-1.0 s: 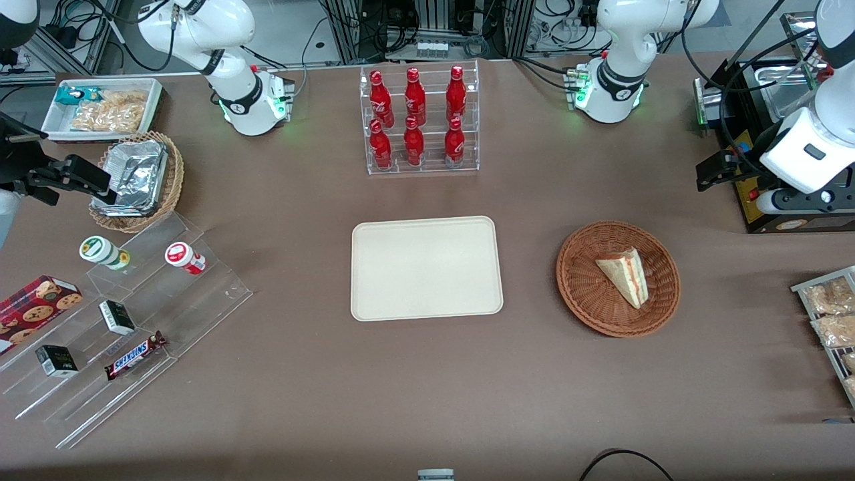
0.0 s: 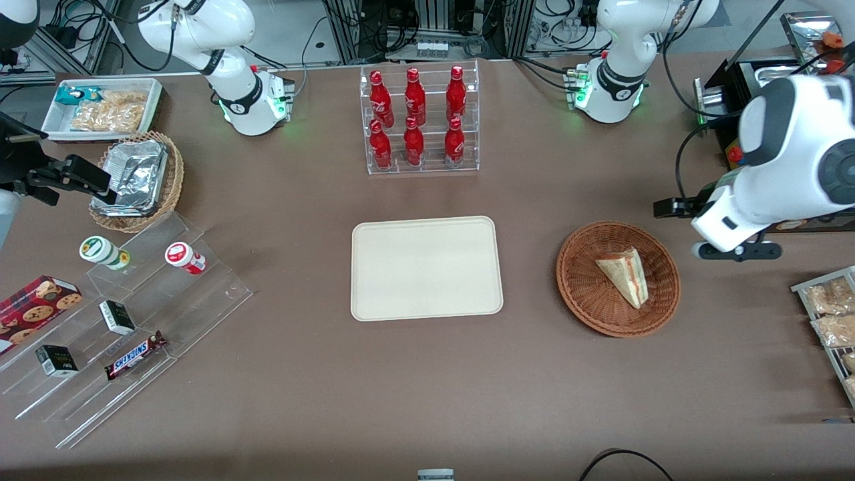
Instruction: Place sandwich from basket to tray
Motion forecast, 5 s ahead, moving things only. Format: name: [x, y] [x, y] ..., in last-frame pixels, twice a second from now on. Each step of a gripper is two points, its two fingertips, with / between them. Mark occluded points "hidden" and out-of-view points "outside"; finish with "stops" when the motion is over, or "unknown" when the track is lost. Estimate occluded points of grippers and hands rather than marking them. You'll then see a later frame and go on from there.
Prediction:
triangular sandwich: [624, 277] [624, 277] [624, 277] [624, 277] [617, 275] [583, 269] [549, 263] [493, 264] [449, 268] [431, 271] [430, 271]
gripper: [659, 214]/[704, 213] [637, 232]/[678, 229] [625, 254]/[658, 239] [615, 274]/[642, 254] [618, 274]/[634, 261] [629, 257]/[639, 253] [570, 239]/[576, 239] [497, 246]/[503, 246] [444, 253]/[450, 253] [429, 258]/[435, 257] [414, 261]/[441, 257]

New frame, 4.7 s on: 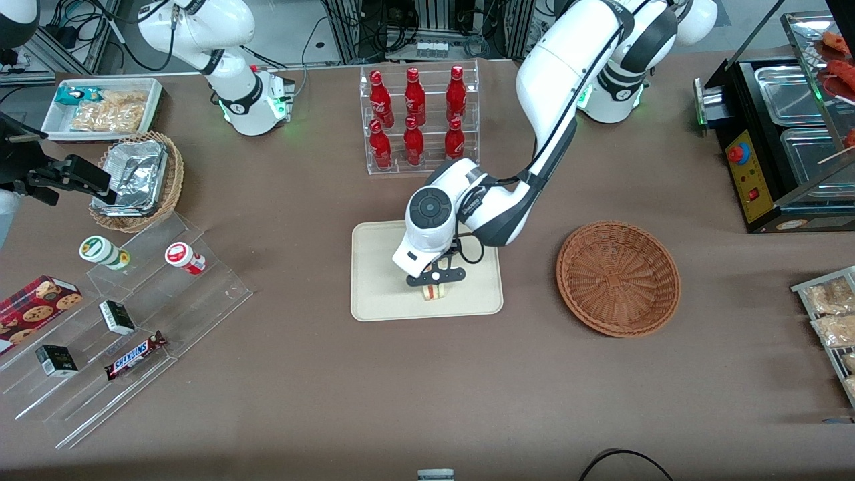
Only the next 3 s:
gripper: [424, 259]/[438, 258] [412, 255]/[449, 250] [445, 252]/[485, 245] [518, 261]/[558, 247] [579, 260]/[623, 248] [637, 236]/[684, 229] [665, 214]/[715, 210]

